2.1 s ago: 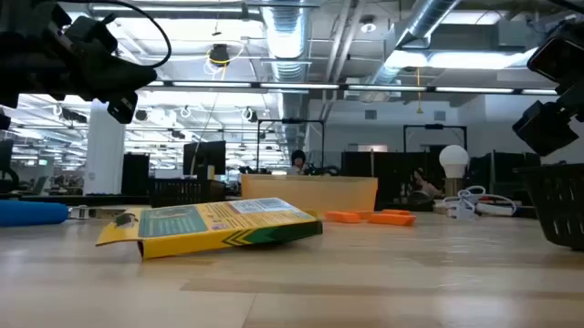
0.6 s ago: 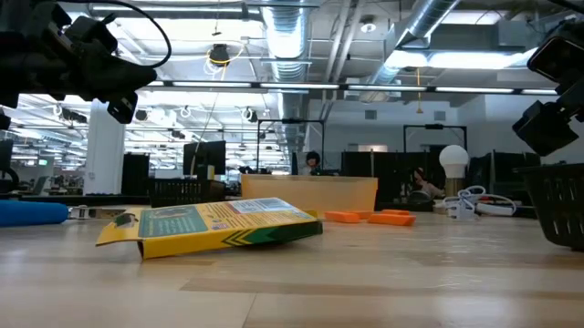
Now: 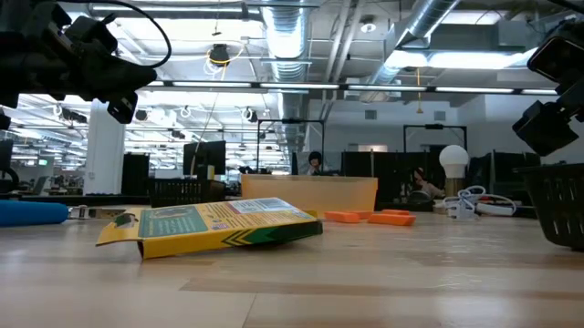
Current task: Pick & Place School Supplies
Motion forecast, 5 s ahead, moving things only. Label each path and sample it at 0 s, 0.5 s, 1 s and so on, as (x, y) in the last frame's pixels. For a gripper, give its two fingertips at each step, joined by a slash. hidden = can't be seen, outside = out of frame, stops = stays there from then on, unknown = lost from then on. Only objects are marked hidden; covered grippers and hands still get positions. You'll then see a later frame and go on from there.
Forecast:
robot's left gripper: (157, 79)/(156, 79) (157, 75)/(157, 75) (160, 65)/(160, 65) (158, 23)/(158, 23) (162, 25)/(162, 25) outside (192, 78)/(192, 78) (74, 100)/(74, 100) (56, 81)/(56, 81) (16, 176)/(16, 175) (13, 198)/(7, 191)
robot's right gripper: (558, 108)/(522, 137) (558, 108)/(522, 137) (552, 94)/(516, 126) outside/(481, 36) outside outside outside outside outside outside outside

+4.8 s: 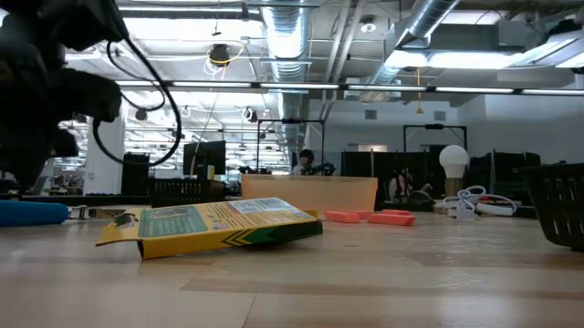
blue-handled hole punch: (53, 213) (53, 205) (50, 211) (52, 207) (140, 116) (182, 132) (184, 163) (180, 192) (178, 196) stops
robot's left gripper: (21, 186)/(19, 184) (25, 205)/(16, 196) (22, 229)/(14, 226) (24, 229)/(22, 228) (161, 113)/(162, 108) (186, 142)/(189, 140) (184, 170)/(186, 168) (182, 189)/(190, 185) (203, 128)/(209, 117) (89, 116)/(90, 100) outside

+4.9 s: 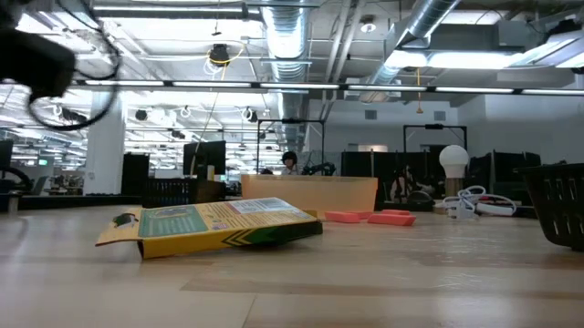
blue-handled metal tool: hidden hidden hidden hidden hidden (157, 108) (176, 138) (189, 162) (190, 171) hidden hidden
robot's left gripper: outside outside outside outside outside (161, 130)/(164, 126) (196, 143)/(198, 141) (174, 192)/(176, 191) (178, 189)/(185, 186) (211, 142)/(220, 134) outside

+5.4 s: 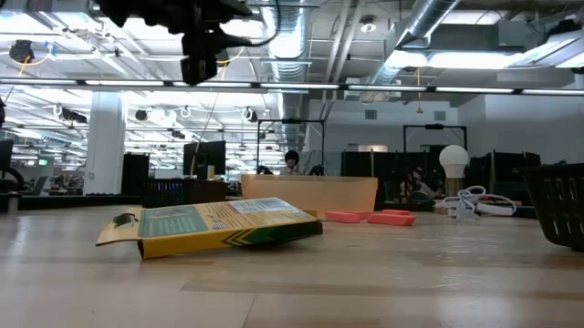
robot's left gripper: (247, 45)/(248, 19) (195, 111)/(200, 76) (189, 153)/(195, 120) (181, 206)/(186, 178) (176, 212)/(180, 185) (262, 50)/(266, 26) outside outside outside stops
robot's right gripper: outside outside outside outside outside outside outside/(390, 43) (286, 37)/(304, 112) (284, 133)/(311, 195) (294, 163)/(321, 216) (297, 173)/(327, 224)

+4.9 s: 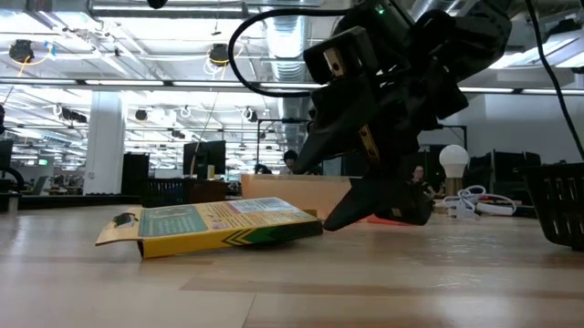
large yellow and green Crayola box: (212, 226) (212, 226) (212, 226) (212, 226) (212, 226) (212, 226) (212, 226) (195, 227) (113, 221) (89, 84) (190, 76)
robot's right gripper: (299, 172)/(328, 224) (275, 152)/(304, 204) outside/(215, 10) (395, 139)/(399, 169) (320, 136)/(351, 182) (300, 168)/(338, 218) (288, 171)/(325, 220) (252, 178)/(287, 228) (171, 167)/(207, 221) (168, 95)/(168, 95) (331, 34)/(331, 34)

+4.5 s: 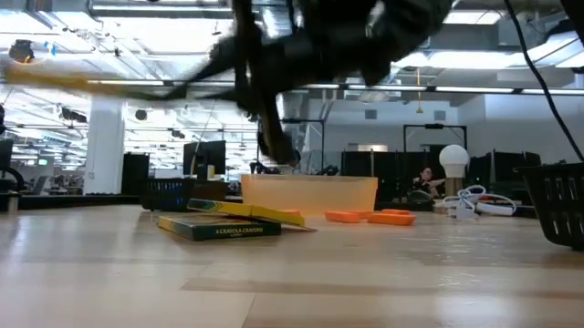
large yellow and green Crayola box: (89, 84) (190, 76) (292, 68) (352, 63) hidden hidden hidden hidden hidden hidden hidden
robot's left gripper: outside outside outside outside outside outside outside (211, 49)/(206, 25) (207, 133)/(200, 112) (224, 177)/(221, 167) (226, 173)/(225, 172)
robot's right gripper: (168, 95)/(168, 95) (331, 34)/(331, 34) outside (335, 83)/(335, 83) (317, 140)/(317, 140) (312, 133)/(321, 142) (309, 67)/(317, 84) (326, 13)/(342, 42) outside/(316, 16) outside outside

